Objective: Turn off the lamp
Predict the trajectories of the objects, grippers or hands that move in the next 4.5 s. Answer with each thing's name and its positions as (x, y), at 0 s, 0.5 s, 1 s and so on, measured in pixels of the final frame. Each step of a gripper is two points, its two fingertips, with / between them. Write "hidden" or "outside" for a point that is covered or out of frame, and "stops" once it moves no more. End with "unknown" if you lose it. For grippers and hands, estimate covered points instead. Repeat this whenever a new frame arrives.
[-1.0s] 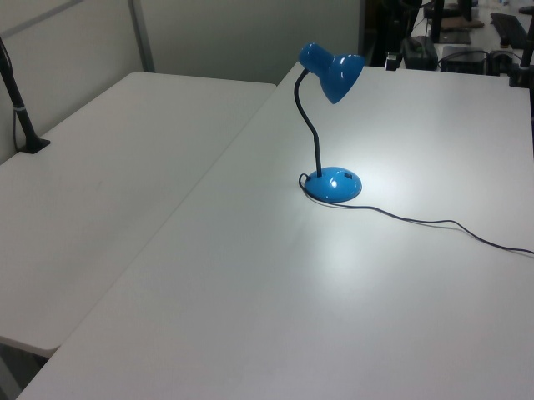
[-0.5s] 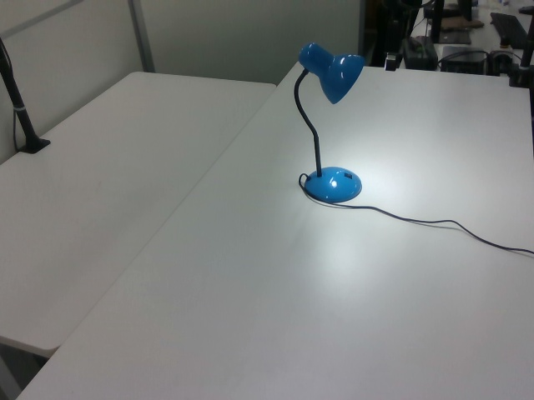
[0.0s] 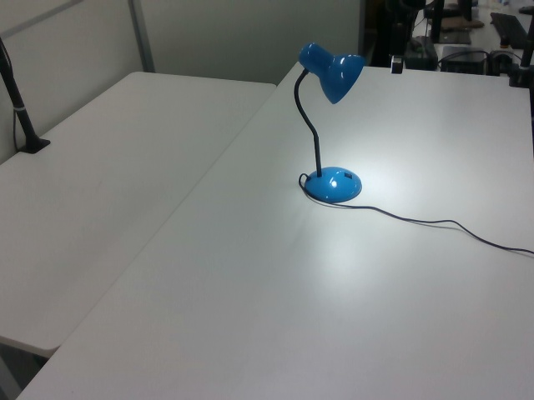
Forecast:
gripper: (403, 56)/(396, 73) (407, 76)/(414, 92) (397, 122)/(399, 128) (376, 146)/(376, 147) (362, 161)/(362, 161) (356, 169)/(356, 169) (355, 174)/(355, 174) (355, 176)/(355, 176) (377, 180)/(377, 180) (413, 124)/(412, 129)

